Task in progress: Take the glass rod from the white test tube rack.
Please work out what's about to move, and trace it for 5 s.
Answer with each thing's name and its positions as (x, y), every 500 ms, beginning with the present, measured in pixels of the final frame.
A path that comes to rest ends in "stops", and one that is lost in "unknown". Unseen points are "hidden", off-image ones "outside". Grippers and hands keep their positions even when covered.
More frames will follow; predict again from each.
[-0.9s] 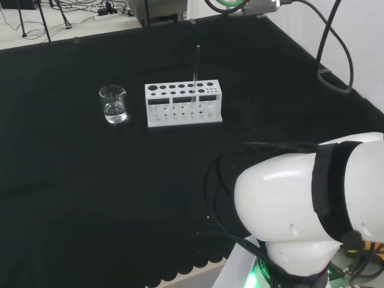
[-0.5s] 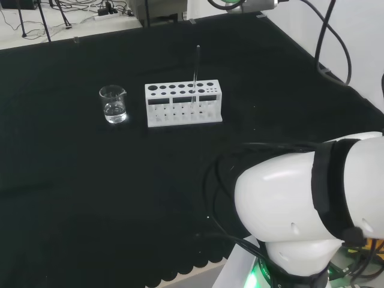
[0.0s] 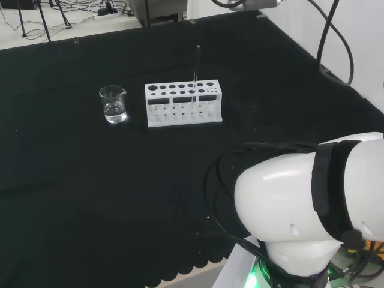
robot's hand: outside outside outside outside outside outside (192, 4) (189, 12) (191, 29) (192, 37) (193, 49)

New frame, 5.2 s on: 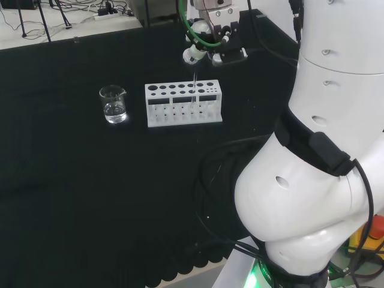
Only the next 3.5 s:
glass rod: (195, 79) (193, 79) (192, 78) (192, 78) (193, 78) (193, 78) (192, 67) (191, 39)
robot's hand: (194, 51) (203, 65) (191, 60) (195, 59) (197, 56) (194, 55) (194, 44) (190, 6)

